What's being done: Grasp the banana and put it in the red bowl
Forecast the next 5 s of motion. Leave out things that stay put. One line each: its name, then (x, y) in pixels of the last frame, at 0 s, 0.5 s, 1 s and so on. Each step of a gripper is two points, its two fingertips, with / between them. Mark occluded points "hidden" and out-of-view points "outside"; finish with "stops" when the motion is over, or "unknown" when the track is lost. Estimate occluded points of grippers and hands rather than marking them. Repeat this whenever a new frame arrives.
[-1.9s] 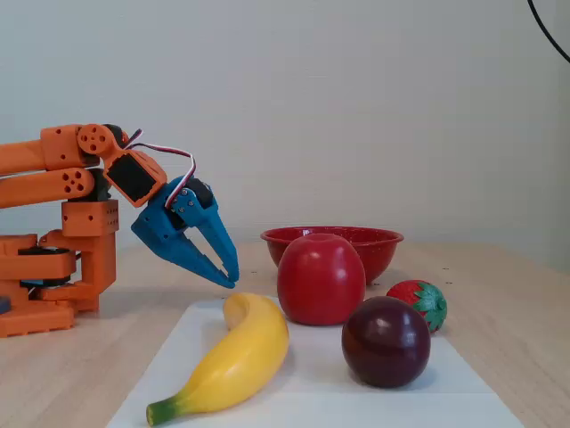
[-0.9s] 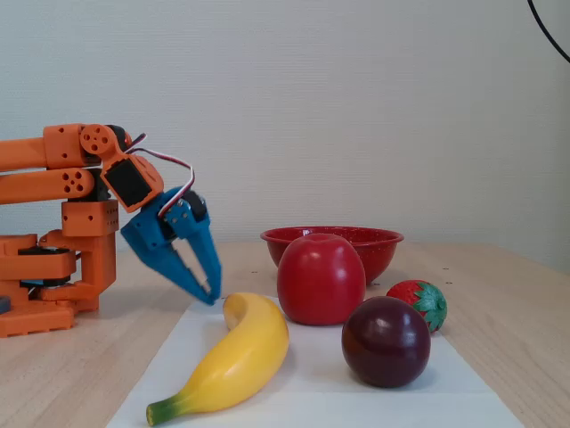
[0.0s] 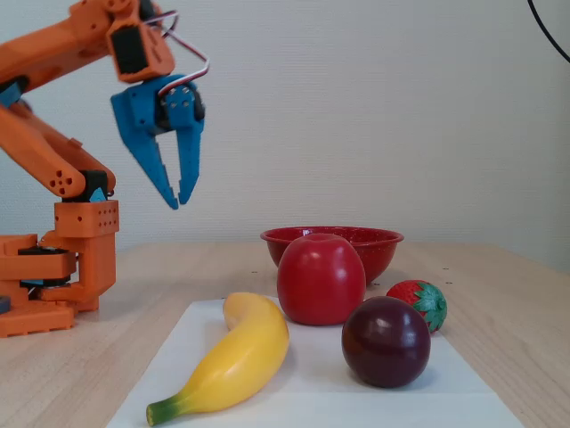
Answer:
yellow banana: (237, 358) (237, 358) (237, 358) (237, 358) (237, 358) (237, 358) (237, 358) (233, 357) (222, 353) (238, 278) (272, 213)
blue robot gripper: (175, 209)/(183, 204) (199, 178)/(208, 174) (202, 215)/(230, 215) (207, 252)/(270, 252) (210, 286)/(316, 277) (208, 313)/(329, 295) (206, 341)/(342, 312) (207, 353)/(329, 334) (212, 342)/(276, 361) (231, 270)/(300, 293) (259, 210)/(328, 231)

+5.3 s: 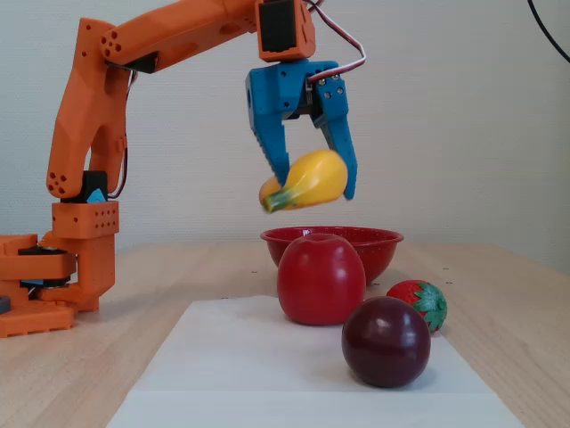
yellow banana: (307, 181) (291, 171) (274, 160) (309, 206) (327, 223) stops
blue robot gripper: (285, 186)/(349, 200) (277, 181)/(325, 178) (270, 177)/(301, 157) (305, 220)/(336, 195) (318, 218)/(346, 194) (311, 180)/(329, 169) (292, 138)/(301, 131) (273, 155)/(279, 148) (259, 195)/(264, 187) (263, 254)/(266, 246) (254, 266)/(257, 258)

